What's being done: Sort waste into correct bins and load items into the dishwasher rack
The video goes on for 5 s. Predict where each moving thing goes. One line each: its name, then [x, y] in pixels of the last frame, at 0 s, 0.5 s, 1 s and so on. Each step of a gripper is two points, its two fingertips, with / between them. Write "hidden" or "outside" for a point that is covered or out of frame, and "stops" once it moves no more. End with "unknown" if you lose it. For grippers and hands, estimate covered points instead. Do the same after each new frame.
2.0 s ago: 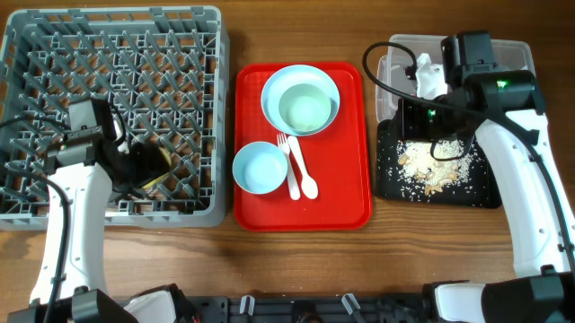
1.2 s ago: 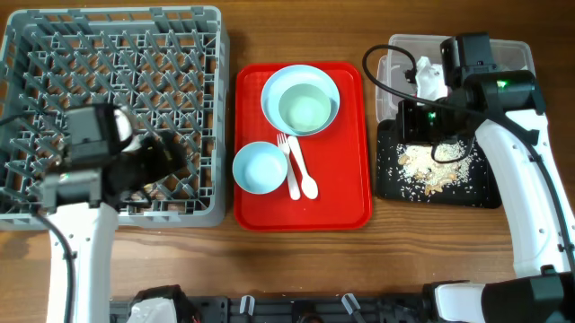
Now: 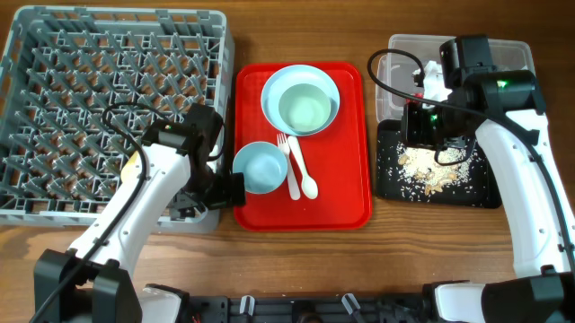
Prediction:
light blue bowl: [260, 168] [260, 168] [260, 168] [260, 168] [261, 169] [261, 170] [248, 158] [218, 132] [188, 107] [177, 95] [175, 92]
robot's left gripper: [196, 215]/[241, 207] [201, 202]/[245, 195] [204, 145]/[250, 139] [255, 158]/[298, 165] [287, 176]/[296, 179] [288, 176]/[296, 179] [290, 179]/[290, 179] [289, 154]/[289, 154] [205, 100]/[205, 100] [186, 87]/[186, 87] [172, 85]/[172, 85]
robot's right gripper: [401, 138]/[409, 139] [401, 138]/[409, 139] [410, 136]/[421, 138] [426, 134]/[443, 138] stops

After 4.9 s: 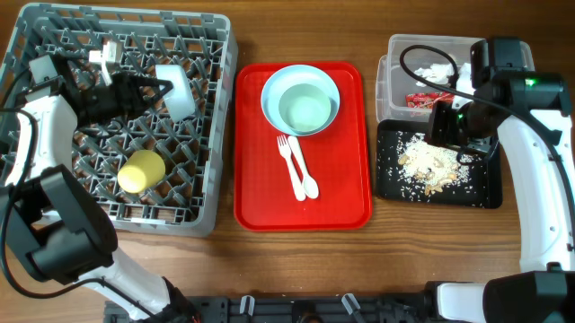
light blue bowl: [175, 92] [173, 93] [160, 105] [155, 109] stops
pale green bowl: [305, 108] [305, 108] [305, 108] [305, 108] [305, 108] [305, 108] [303, 107] hidden hidden hidden [183, 57]
robot's left gripper: [172, 85]/[172, 85] [165, 90]/[165, 89] [135, 113]/[141, 92] [166, 96]/[191, 86] [282, 90]/[319, 111] [305, 112]/[330, 129] [312, 122]/[314, 124] [312, 117]/[312, 118] [278, 64]/[278, 64] [207, 45]/[207, 45] [186, 48]/[186, 48]

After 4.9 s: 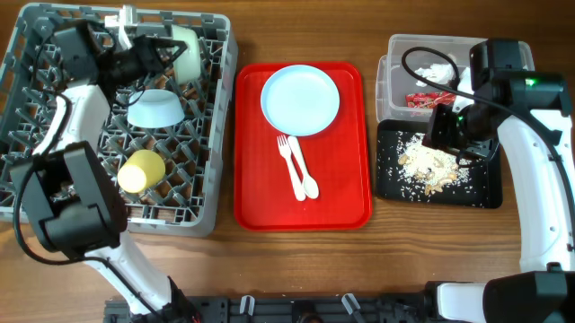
pale green bowl: [186, 54] [173, 68] [165, 77] hidden hidden hidden [160, 87] stops
robot's left gripper: [187, 47]/[187, 47] [168, 54]/[168, 53] [144, 83]/[142, 55] [122, 70]/[126, 43] [221, 128]/[259, 114] [256, 155]/[297, 140] [259, 164]/[297, 147] [259, 168]/[290, 155] [265, 174]/[294, 164] [273, 177]/[299, 168] [271, 167]/[277, 165]

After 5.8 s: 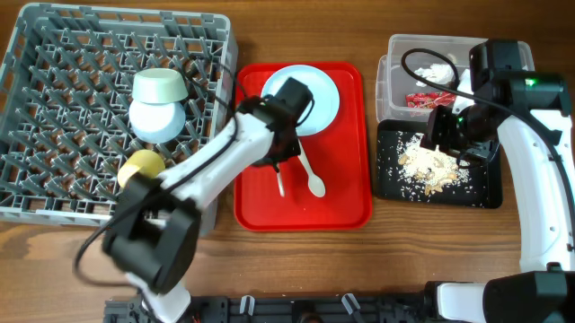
white plastic fork: [276, 164] [218, 119] [202, 124] [205, 125] [208, 126] stops
cream plastic spoon: [307, 167] [307, 167] [307, 167] [307, 167] [307, 167] [307, 167] [306, 168] [296, 162] [279, 153] [226, 128] [203, 131]
robot's left gripper: [275, 154]/[275, 154] [214, 103]/[214, 103] [200, 111]/[205, 111] [214, 110]/[238, 111] [286, 147]/[312, 144] [301, 170]/[322, 164] [302, 172]/[314, 169] [305, 171]/[305, 171] [283, 159]/[283, 159] [217, 110]/[217, 110] [186, 115]/[212, 115]

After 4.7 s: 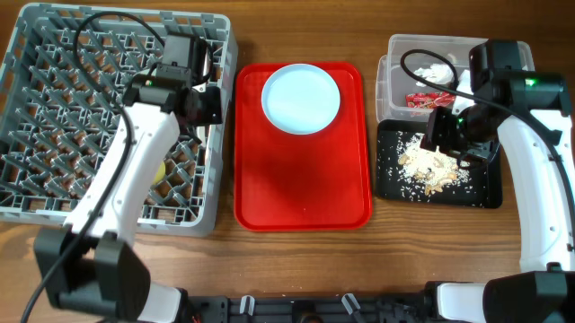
light blue plate: [301, 99] [301, 99] [301, 99] [293, 105] [279, 116] [271, 128] [268, 131] [265, 128] [258, 123] [251, 86] [222, 70]
cream plastic spoon: [201, 117] [204, 140] hidden hidden [205, 140] stops
robot's left gripper: [203, 111]/[203, 111] [189, 115]/[214, 115] [269, 89]/[303, 100] [306, 116]/[336, 131] [303, 143]/[311, 147] [305, 147]/[314, 153] [300, 145]/[309, 151] [301, 148]/[302, 148] [298, 147]/[298, 147] [284, 92]/[284, 92] [226, 63]/[226, 63]

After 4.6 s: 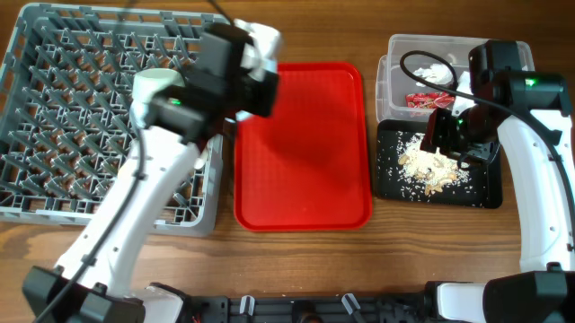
light blue plate: [250, 79] [215, 67] [212, 84] stops
robot's left gripper: [271, 79]/[271, 79] [224, 64]/[224, 64] [207, 71]/[221, 67] [163, 90]/[199, 77] [133, 157]/[177, 135] [137, 184]/[189, 178] [135, 216]/[188, 212] [136, 222]/[189, 217] stops
robot's right gripper: [423, 147]/[446, 154] [423, 147]/[446, 154] [423, 147]/[446, 154] [413, 128]/[440, 134] [402, 112]/[440, 117] [417, 148]/[469, 147] [421, 161]/[474, 159] [422, 158]/[476, 156] [418, 176]/[475, 162] [395, 168]/[442, 155] [388, 173]/[433, 161]

